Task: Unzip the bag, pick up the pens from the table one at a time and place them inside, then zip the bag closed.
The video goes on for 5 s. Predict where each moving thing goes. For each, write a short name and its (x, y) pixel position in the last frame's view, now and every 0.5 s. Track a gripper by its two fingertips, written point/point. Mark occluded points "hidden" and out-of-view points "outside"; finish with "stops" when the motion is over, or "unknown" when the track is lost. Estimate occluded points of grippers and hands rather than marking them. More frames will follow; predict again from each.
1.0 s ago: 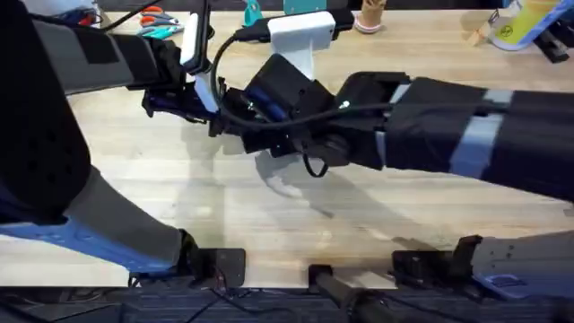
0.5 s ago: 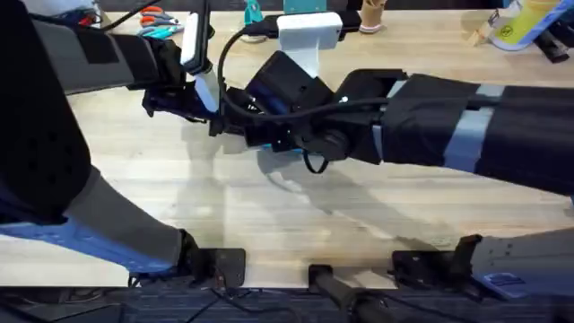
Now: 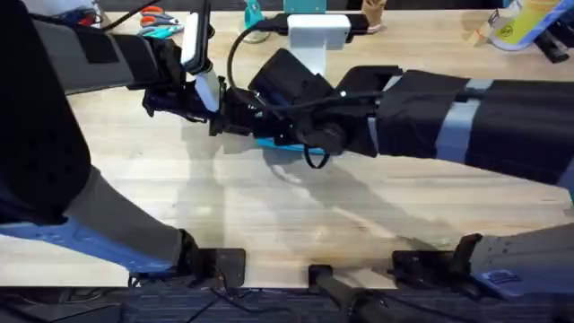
robot's right gripper: (273, 126)/(309, 124) (277, 120)/(312, 122) (298, 118)/(305, 119) (301, 118)/(301, 118) (301, 115)/(301, 115) (307, 94)/(307, 94) (314, 92)/(314, 92) (358, 104)/(358, 104) (393, 111)/(393, 111) (384, 134)/(384, 134) (388, 153)/(388, 153)

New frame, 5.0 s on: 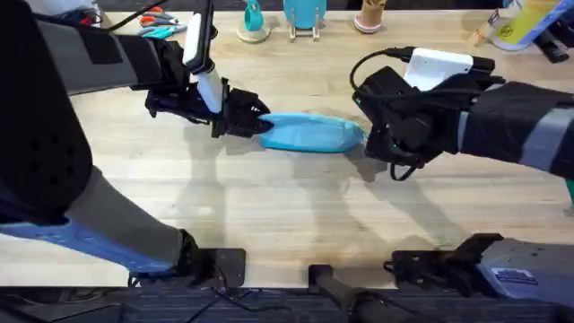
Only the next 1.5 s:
robot's left gripper: (273, 122)/(273, 122) (272, 122)/(272, 122) (270, 109)/(270, 134) (268, 109)/(269, 143)
robot's right gripper: (388, 153)/(388, 153) (388, 111)/(433, 124) (400, 90)/(457, 98) (399, 93)/(458, 94)

